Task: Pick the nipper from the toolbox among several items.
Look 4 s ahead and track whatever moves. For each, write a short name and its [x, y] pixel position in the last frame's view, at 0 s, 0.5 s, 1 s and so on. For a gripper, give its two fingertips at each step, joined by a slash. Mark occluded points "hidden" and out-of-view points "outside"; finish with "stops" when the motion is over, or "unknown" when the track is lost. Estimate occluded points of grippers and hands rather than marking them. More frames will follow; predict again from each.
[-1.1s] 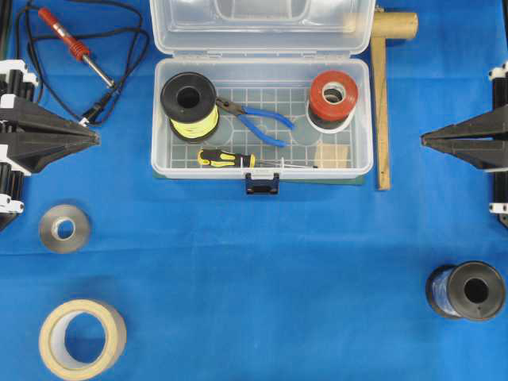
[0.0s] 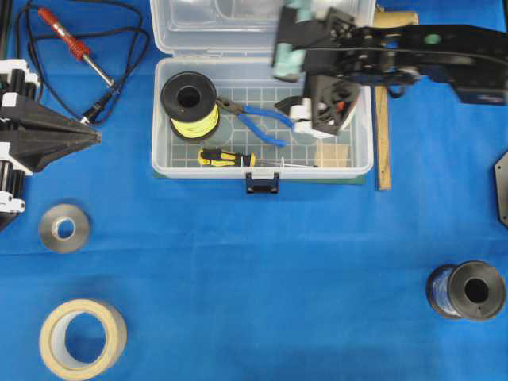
blue-handled nipper pliers: [254, 121] [254, 121] [254, 121] [253, 102] [257, 122] [258, 224] [252, 260] stops
robot's right gripper: [273, 109]/[285, 65] [261, 126]/[271, 90] [259, 117]/[262, 106] [263, 106]/[266, 95] [265, 88]/[269, 75] [261, 222]/[262, 208] [259, 261]/[260, 249] [261, 267]/[267, 223] [300, 213]/[304, 161]

